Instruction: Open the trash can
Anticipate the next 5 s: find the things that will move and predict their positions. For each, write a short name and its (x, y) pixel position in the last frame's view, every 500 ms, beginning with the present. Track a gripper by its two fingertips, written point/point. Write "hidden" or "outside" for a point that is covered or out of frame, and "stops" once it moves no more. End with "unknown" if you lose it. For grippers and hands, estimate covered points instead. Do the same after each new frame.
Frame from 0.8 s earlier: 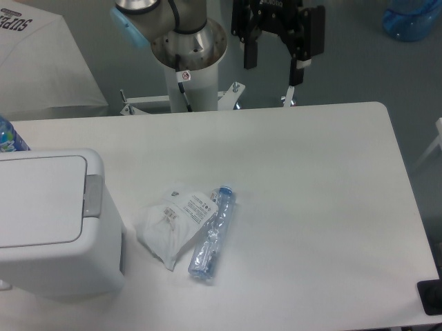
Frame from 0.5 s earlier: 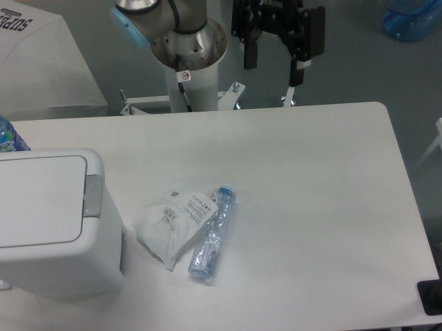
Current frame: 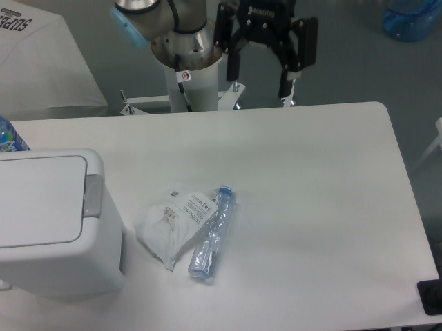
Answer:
gripper: (281, 94)/(232, 79) (242, 122)/(193, 105) (207, 160)/(151, 146) (181, 180)/(126, 167) (159, 196)/(104, 185) (152, 204)/(98, 192) (153, 204)/(99, 193) (150, 205)/(97, 193) stops

